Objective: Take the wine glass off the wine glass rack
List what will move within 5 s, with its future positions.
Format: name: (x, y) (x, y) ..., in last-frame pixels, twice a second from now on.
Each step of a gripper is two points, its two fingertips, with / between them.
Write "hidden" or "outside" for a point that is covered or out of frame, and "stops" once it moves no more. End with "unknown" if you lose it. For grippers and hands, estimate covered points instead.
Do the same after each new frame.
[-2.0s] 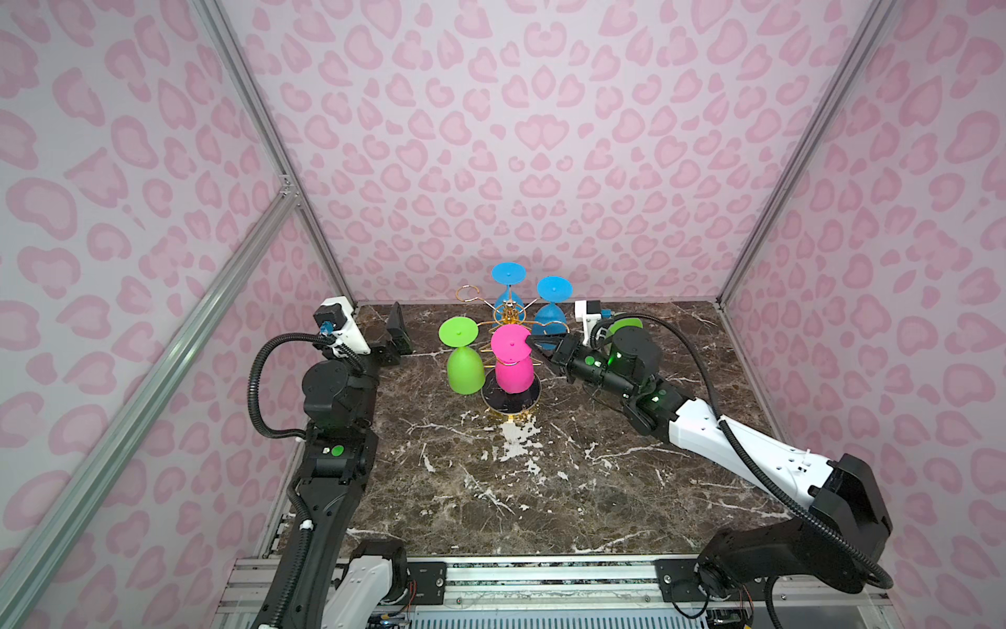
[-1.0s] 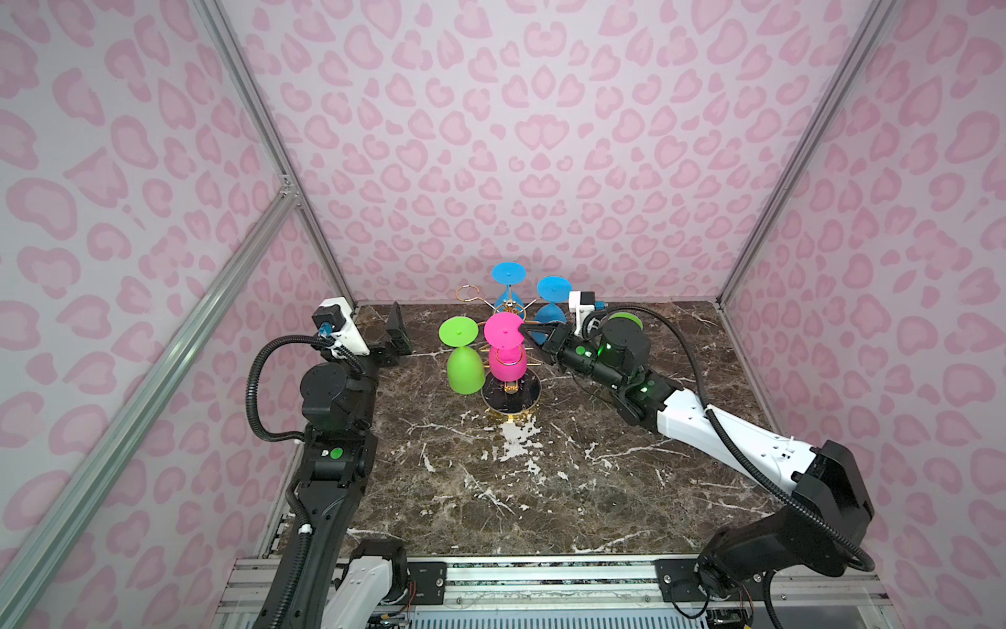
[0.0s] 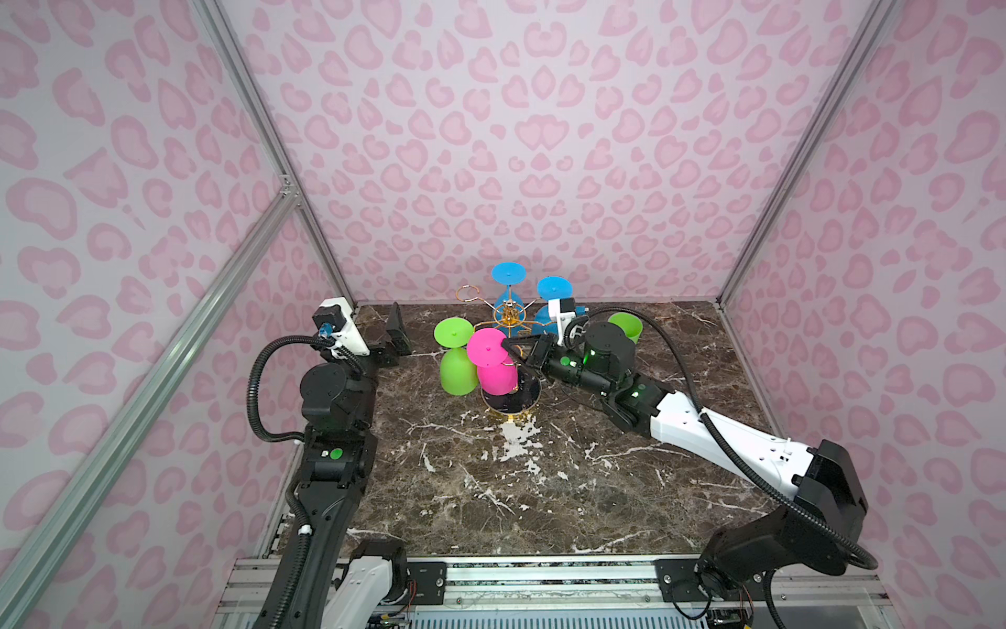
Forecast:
pink wine glass: (495, 363) (516, 382) (578, 380) (612, 330) (574, 293) (534, 286) (519, 292) (515, 291) (515, 291) (513, 290) (506, 284)
robot's left gripper: (343, 310)/(395, 304) (342, 311)/(395, 304) (342, 312)/(394, 305) (385, 281)/(422, 287) (468, 286)/(476, 295) (498, 301)/(501, 309) (506, 300)/(508, 306) (507, 300)/(509, 304) (507, 299)/(507, 299) (505, 290)/(505, 290) (499, 283)/(499, 283)
robot's right gripper: (503, 343)/(503, 343) (521, 367)/(522, 367) (597, 369)/(598, 369) (624, 323)/(625, 323) (578, 295)/(579, 294) (547, 291)/(548, 290) (530, 298)/(531, 297) (527, 292)/(528, 292) (526, 287)/(527, 287) (560, 330)/(588, 304) (530, 332)/(569, 297)

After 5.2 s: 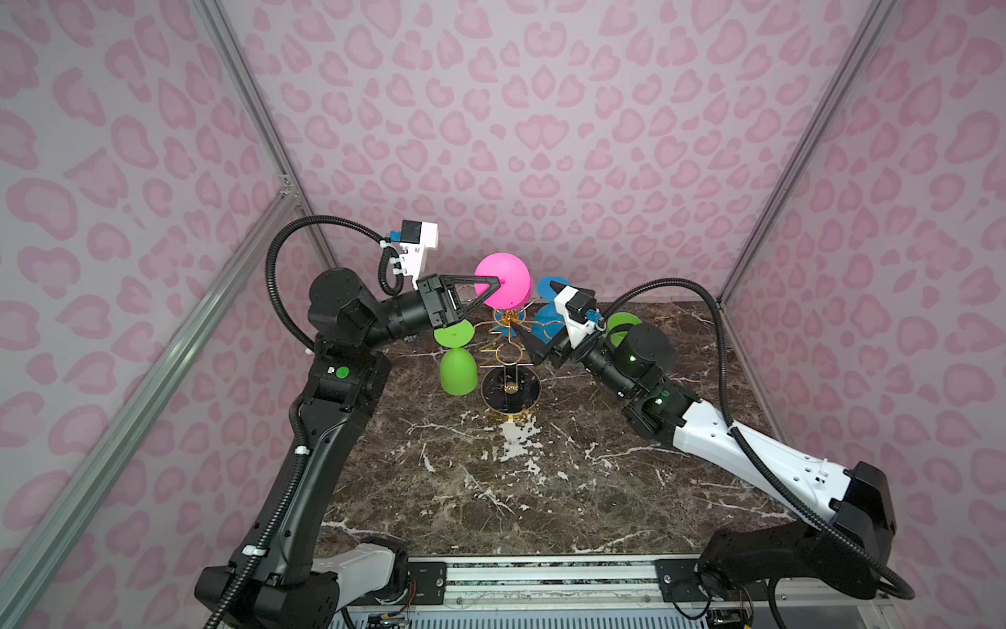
pink wine glass: (503, 281) (506, 281) (508, 280) (511, 280) (555, 266) (575, 311) (564, 338) (549, 350) (536, 360) (536, 359) (536, 349)
robot's left gripper: (498, 283)/(498, 282) (497, 282)/(497, 282) (497, 282)/(497, 282) (494, 280)/(495, 276) (469, 272)/(477, 273) (462, 273)/(486, 291) (489, 292)/(504, 321) (504, 297)/(515, 324) (508, 304)/(514, 320) (506, 308)/(508, 311) (494, 304)/(495, 306)
robot's right gripper: (512, 321)/(549, 284) (485, 307)/(523, 269) (483, 295)/(520, 263) (490, 292)/(524, 265) (532, 288)/(565, 264) (559, 343)/(586, 321) (548, 355)/(573, 335) (530, 369)/(553, 349) (518, 376)/(540, 357) (515, 373)/(538, 354) (544, 369)/(567, 347)

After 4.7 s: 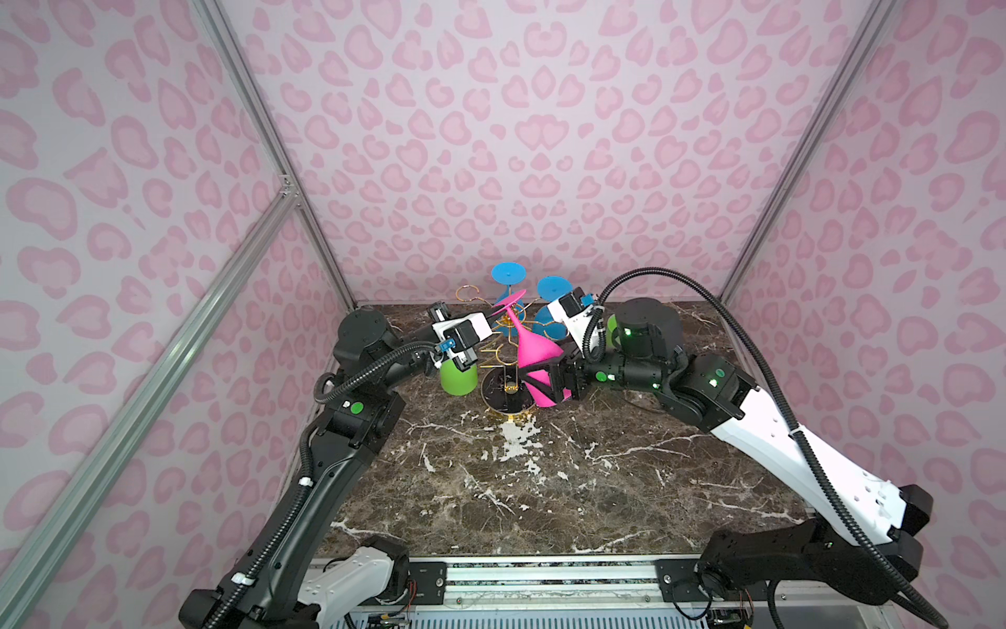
pink wine glass: (536, 359) (536, 343) (531, 329) (536, 332) (536, 332) (542, 333) (578, 349) (621, 382) (658, 404) (668, 390) (665, 370)
robot's left gripper: (503, 306)/(504, 309) (486, 302)/(488, 304) (478, 296)/(480, 298) (481, 298)/(483, 299) (484, 300)/(486, 301) (484, 299)/(489, 303) (466, 284)/(494, 307) (413, 279)/(462, 295) (357, 303)/(408, 300) (360, 311)/(411, 311) (355, 314)/(407, 313)
robot's right gripper: (520, 372)/(544, 350) (567, 379)/(587, 350) (604, 389)/(625, 367) (581, 359)/(596, 345) (563, 332)/(571, 325) (568, 328)/(568, 327) (627, 330)/(628, 330) (687, 384)/(689, 383) (683, 406)/(685, 406) (693, 387)/(695, 387) (691, 349)/(693, 348)

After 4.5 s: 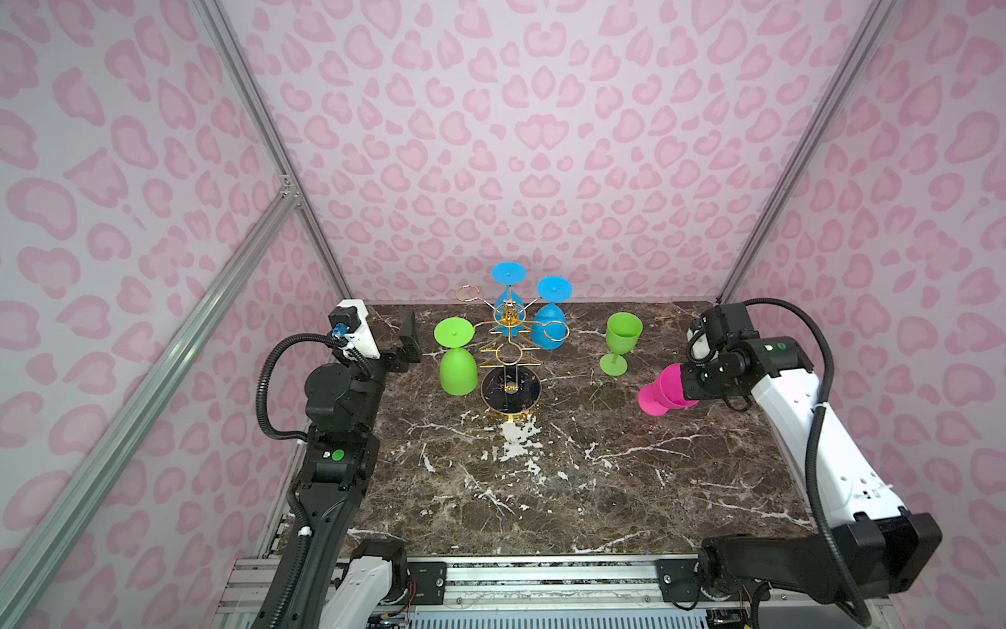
pink wine glass: (668, 390) (665, 370) (661, 350) (658, 334) stops
robot's left gripper: (360, 311)/(411, 311) (355, 314)/(407, 313) (354, 316)/(406, 314) (354, 316)/(406, 314) (357, 316)/(408, 315) (356, 316)/(408, 315) (353, 317)/(404, 314) (356, 325)/(404, 316) (400, 336)/(425, 325) (430, 340)/(435, 331) (436, 343)/(441, 335)
robot's right gripper: (693, 387)/(695, 387) (691, 349)/(693, 349) (684, 326)/(686, 326) (678, 330)/(679, 330) (676, 333)/(678, 333) (672, 321)/(682, 322) (667, 317)/(679, 318) (657, 343)/(679, 343) (627, 367)/(660, 360) stops

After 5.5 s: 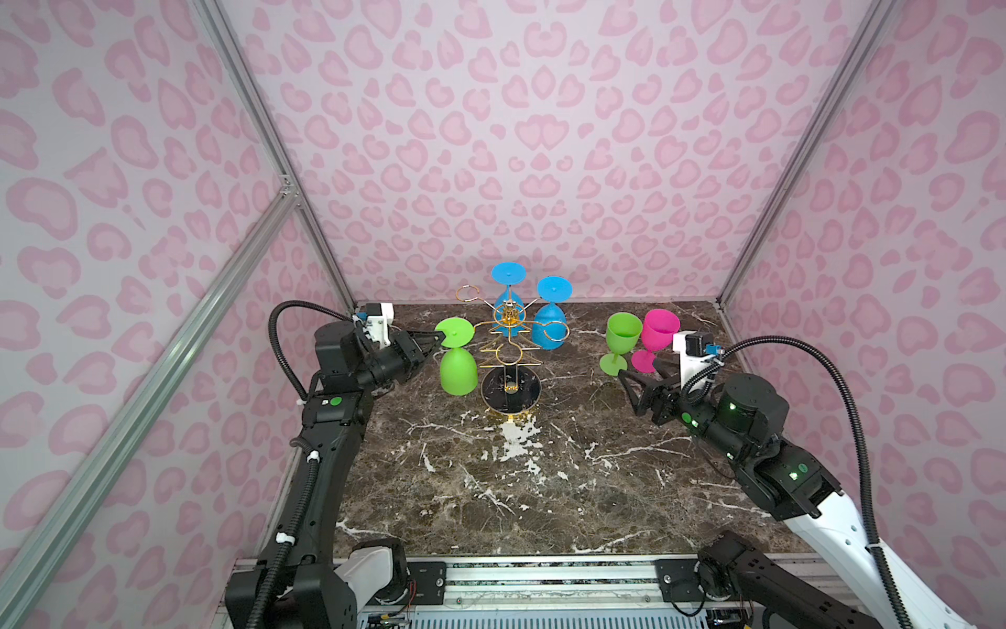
green wine glass: (457, 360) (454, 359) (451, 347) (453, 346) (457, 341) (461, 340) (465, 338) stops
robot's left gripper: (441, 340)/(444, 334) (445, 336)/(446, 333) (445, 333)/(445, 332) (444, 331)/(445, 330) (449, 327)/(450, 326) (456, 324)/(457, 323) (459, 320)/(460, 318) (464, 318)/(464, 316) stops

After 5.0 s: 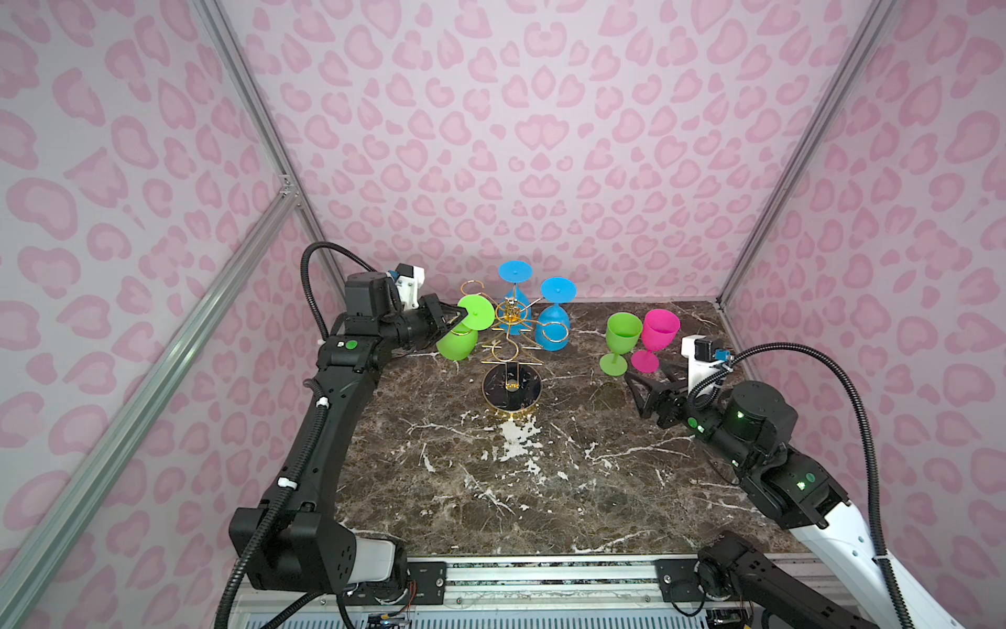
green wine glass: (464, 330) (464, 330) (464, 329) (458, 325) (445, 325) (439, 338) (443, 358) (447, 378) (469, 384) (501, 372) (530, 350)
robot's left gripper: (466, 313)/(467, 312) (467, 313)/(468, 311) (468, 311)/(470, 310) (465, 309)/(467, 308) (448, 307)/(449, 305) (423, 308)/(424, 306) (417, 344)/(418, 343) (434, 369)/(434, 368) (455, 379)/(455, 378) (485, 366)/(485, 365) (511, 342)/(512, 341)
robot's right gripper: (626, 374)/(660, 364) (628, 374)/(662, 364) (630, 376)/(665, 366) (632, 378)/(667, 369) (632, 379)/(667, 370) (631, 379)/(665, 370) (634, 378)/(669, 369) (631, 377)/(666, 367) (612, 369)/(643, 354) (585, 384)/(613, 356) (563, 396)/(592, 351)

